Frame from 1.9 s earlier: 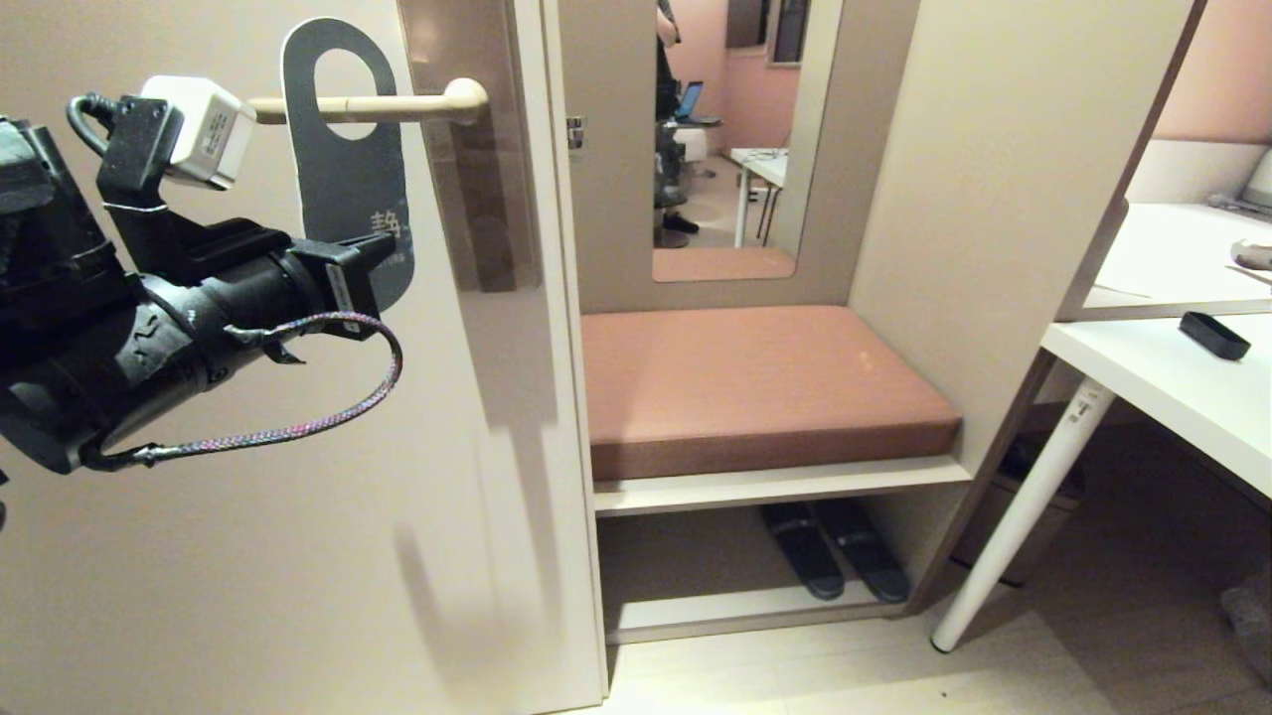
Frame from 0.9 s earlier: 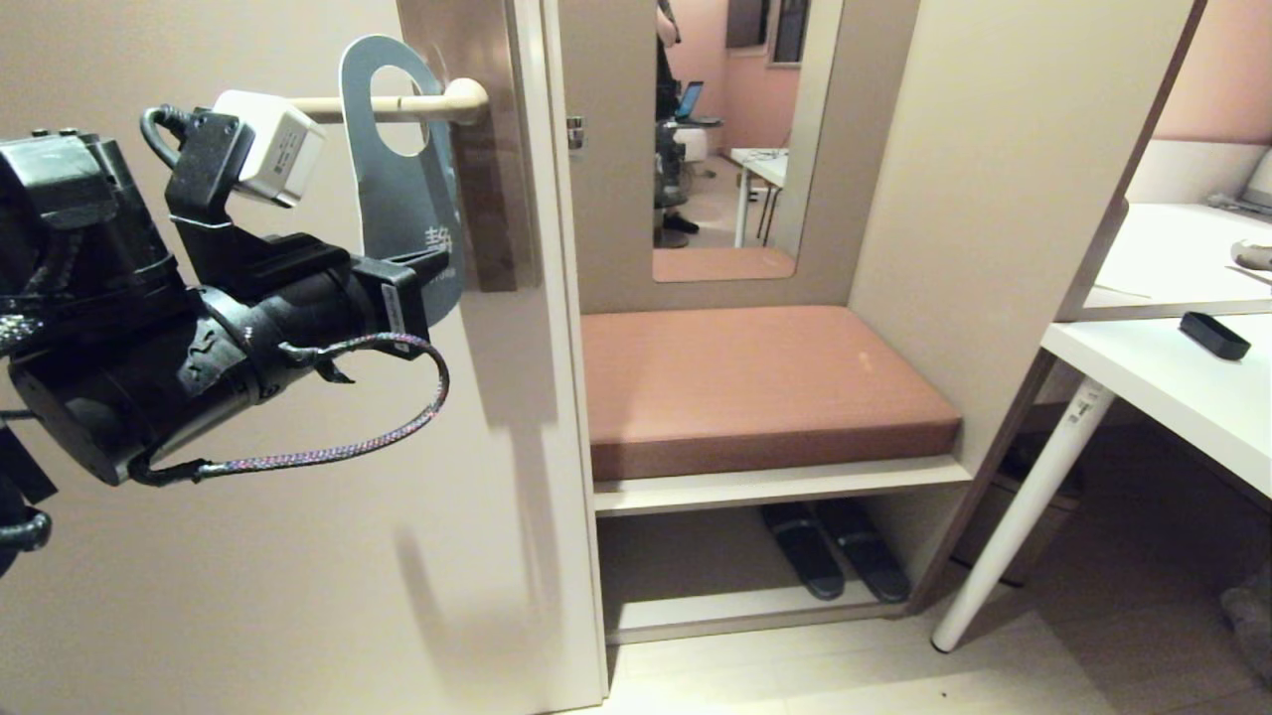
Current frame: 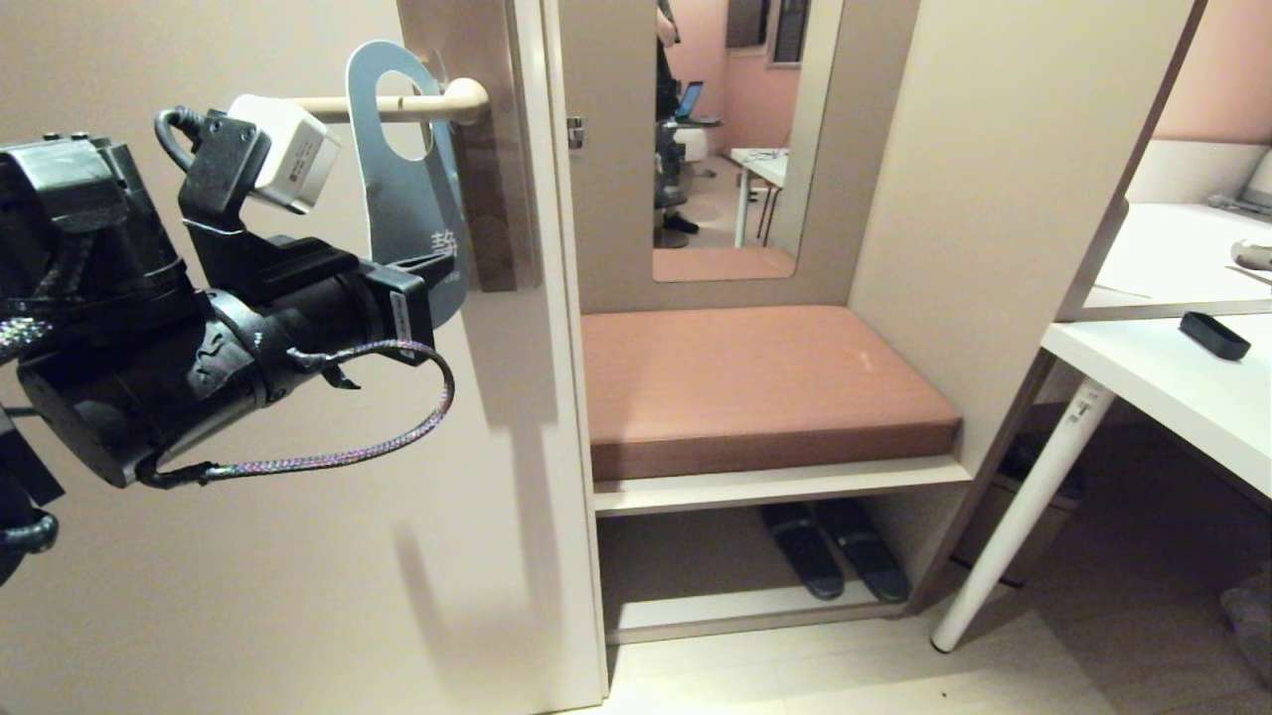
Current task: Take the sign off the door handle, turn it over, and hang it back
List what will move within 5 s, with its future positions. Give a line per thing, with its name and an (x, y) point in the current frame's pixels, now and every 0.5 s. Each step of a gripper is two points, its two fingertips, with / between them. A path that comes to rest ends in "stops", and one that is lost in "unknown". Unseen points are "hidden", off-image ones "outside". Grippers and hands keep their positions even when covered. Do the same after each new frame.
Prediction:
door hanger sign: (407, 187) (416, 201) (420, 203) (421, 203) (418, 203) (420, 203) (421, 203) (421, 203) (421, 203) (437, 202) (469, 198)
robot's left gripper: (445, 260)/(448, 262) (416, 250)/(475, 268) (374, 291)/(469, 323) (317, 310)/(431, 349) (287, 295)/(412, 335) (249, 269)/(382, 302) (266, 266)/(361, 289) (335, 238)/(338, 239) (388, 220)/(391, 221) (429, 214)/(431, 215) (480, 216)/(483, 216)

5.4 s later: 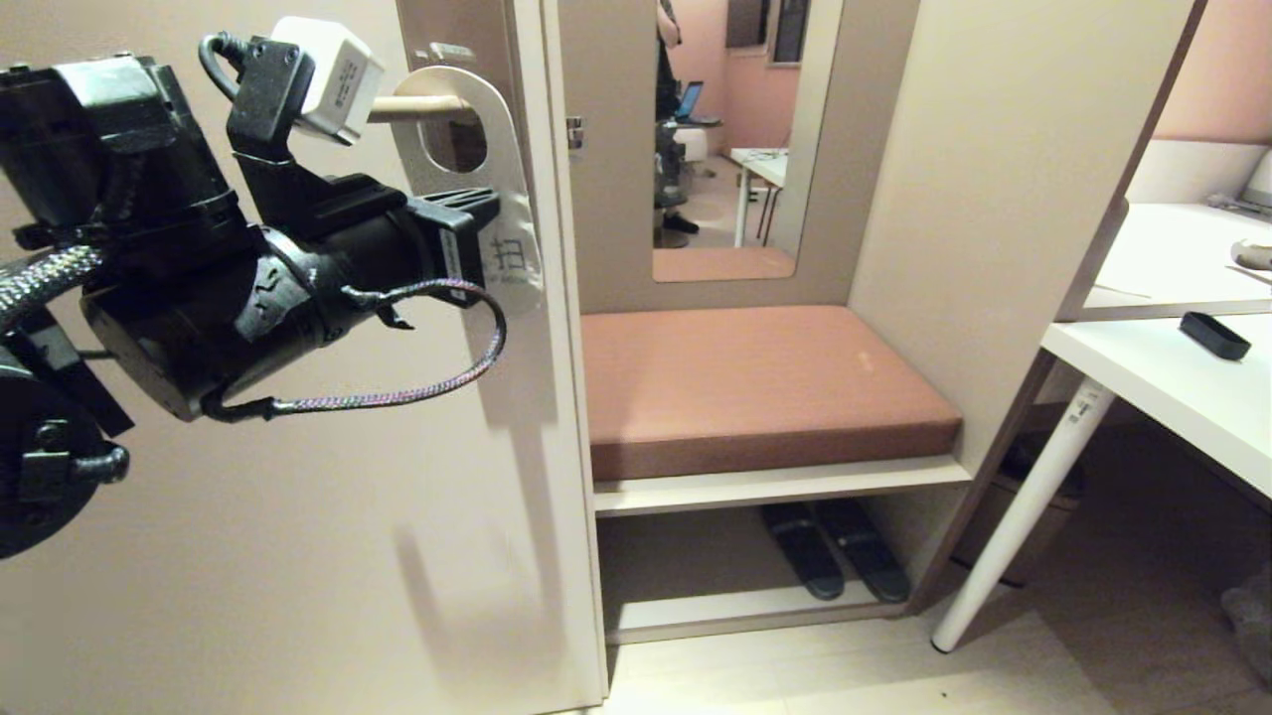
robot's left gripper: (492, 204)/(494, 205) (506, 202)/(508, 202) (483, 247)/(485, 248) (401, 285)/(403, 286) (291, 286)/(294, 287) (243, 416)/(246, 417) (125, 576)/(129, 577) (75, 711)/(79, 712) outside outside outside

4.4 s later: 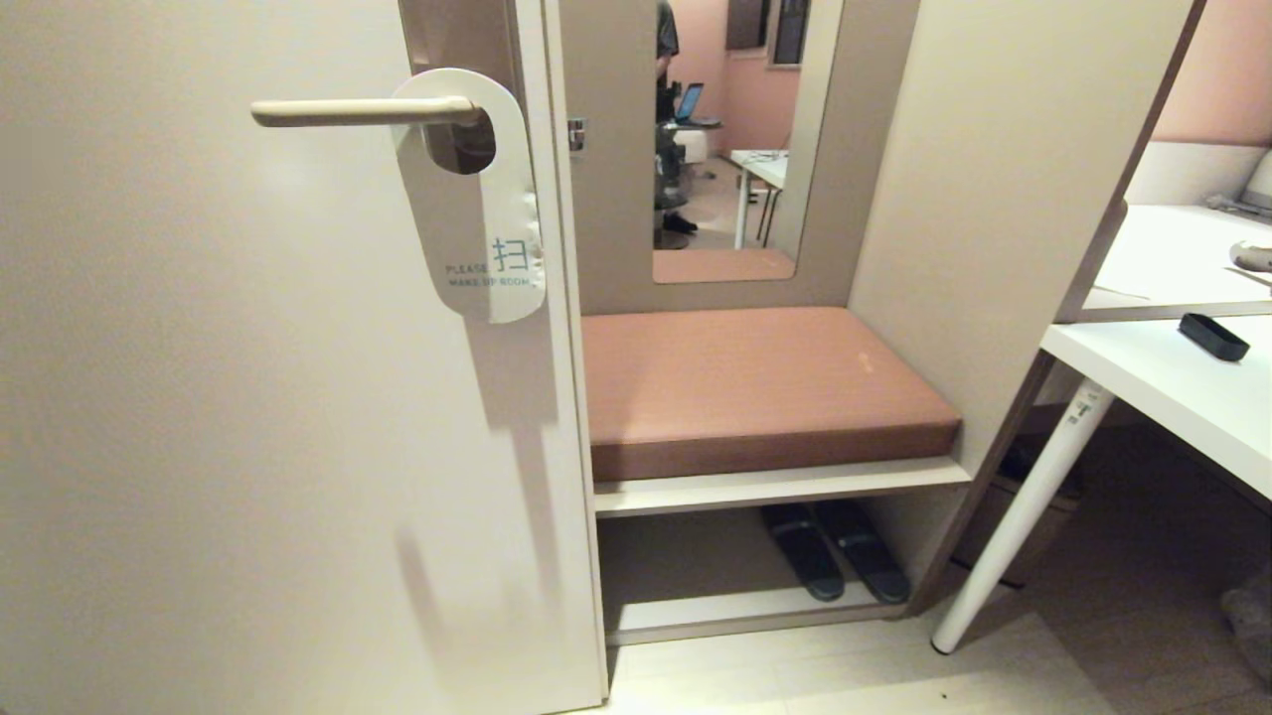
door hanger sign: (473, 197) (473, 197) (473, 197) (473, 197) (473, 197) (551, 198) (621, 199) (691, 199) stops

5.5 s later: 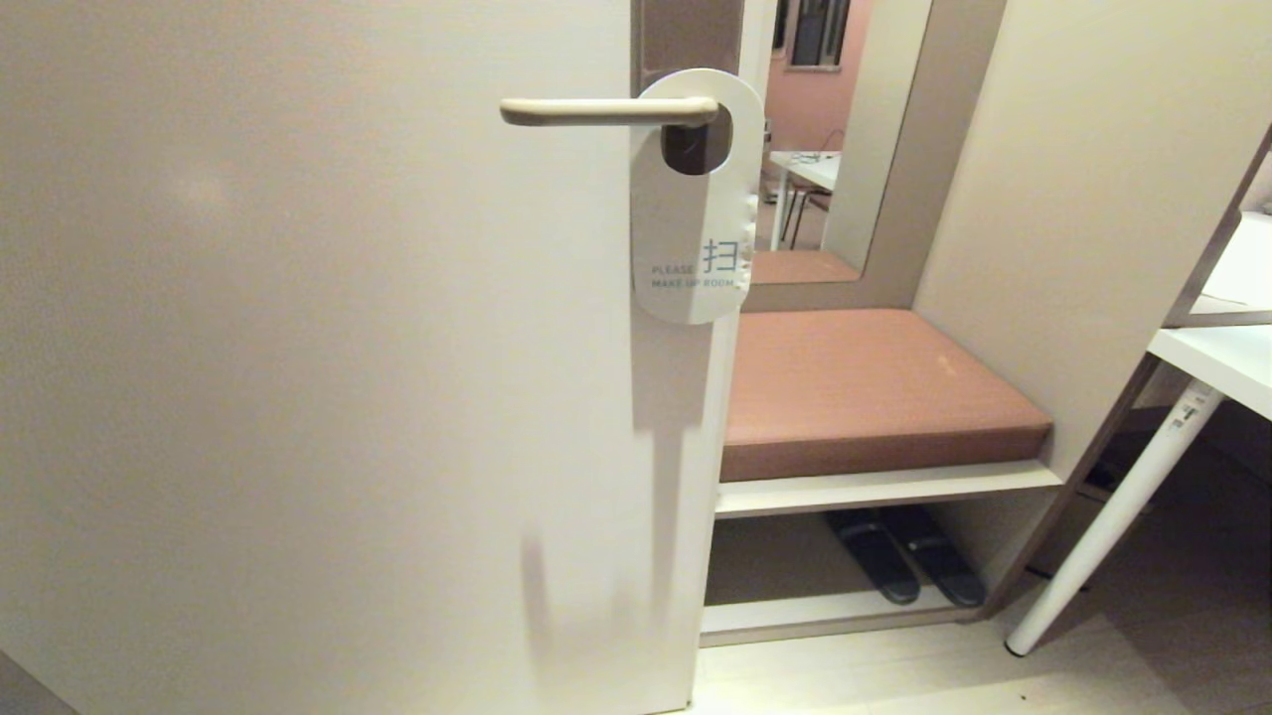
robot's right gripper: outside outside outside (1267, 114)/(1269, 114) (1134, 125)/(1135, 125) (1031, 144)/(1030, 144) (927, 164)/(926, 164) (836, 197)/(835, 197) (797, 219)/(796, 219) (797, 231)/(786, 222) (791, 232)/(771, 213)

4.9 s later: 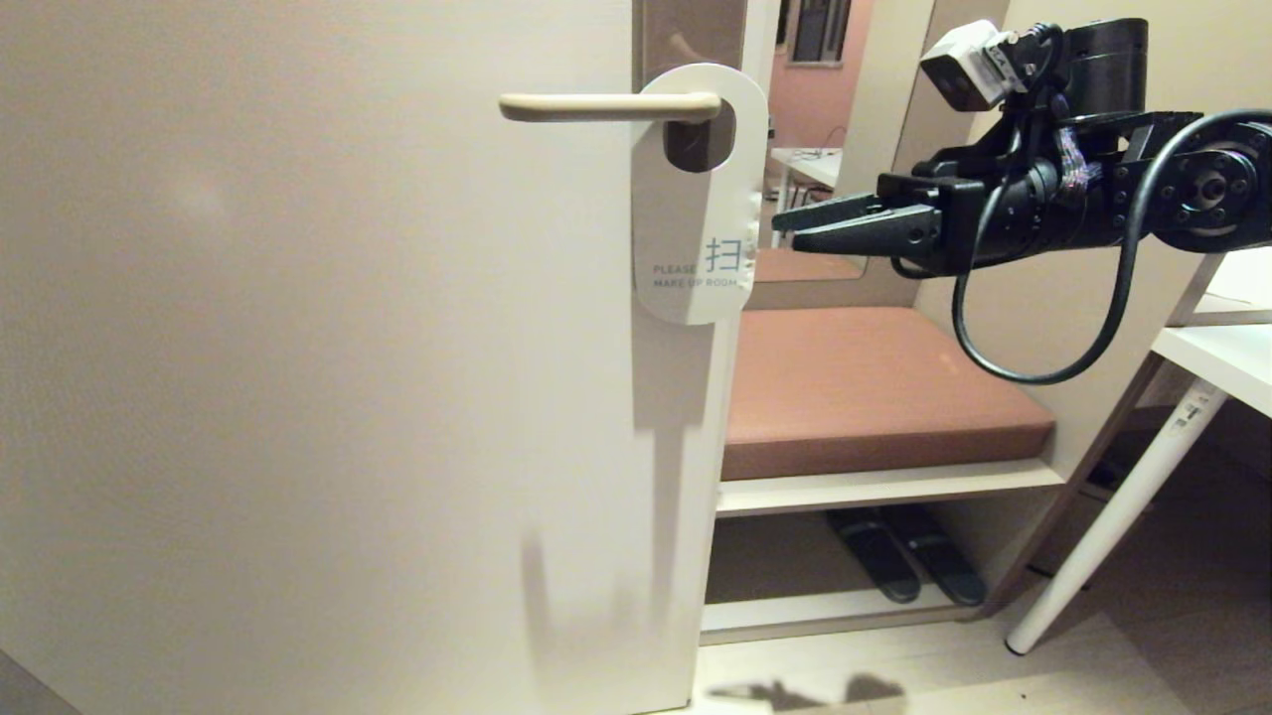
robot's right gripper: (793, 233)/(774, 215) (768, 235)/(746, 211) (746, 242)/(724, 213) (718, 230)/(696, 197) (701, 244)/(680, 208) (694, 243)/(675, 203) (689, 235)/(679, 212) (684, 223)/(684, 221) (684, 224)/(684, 223) (692, 216)/(692, 215) (688, 210)/(687, 209)

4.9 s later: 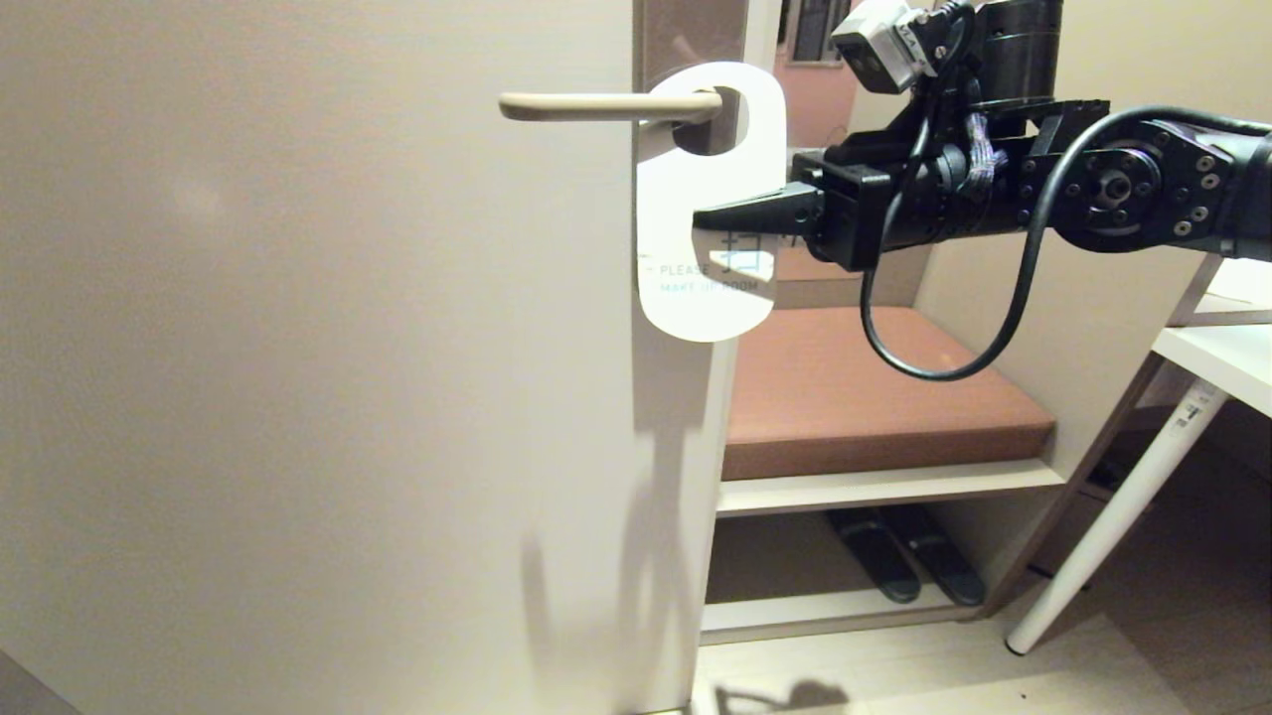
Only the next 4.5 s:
door hanger sign: (712, 201) (707, 197) (702, 194) (698, 189) (699, 184) (707, 185) (707, 189) (698, 193) (688, 196) (676, 197)
robot's right gripper: (690, 209)/(690, 208) (682, 224)/(682, 223) (679, 215)/(679, 214) (681, 214)/(681, 213) (681, 202)/(682, 201) (683, 205)/(684, 205) (685, 202)/(686, 201) (673, 207)/(674, 206) (665, 214)/(666, 214) (658, 212)/(660, 211)

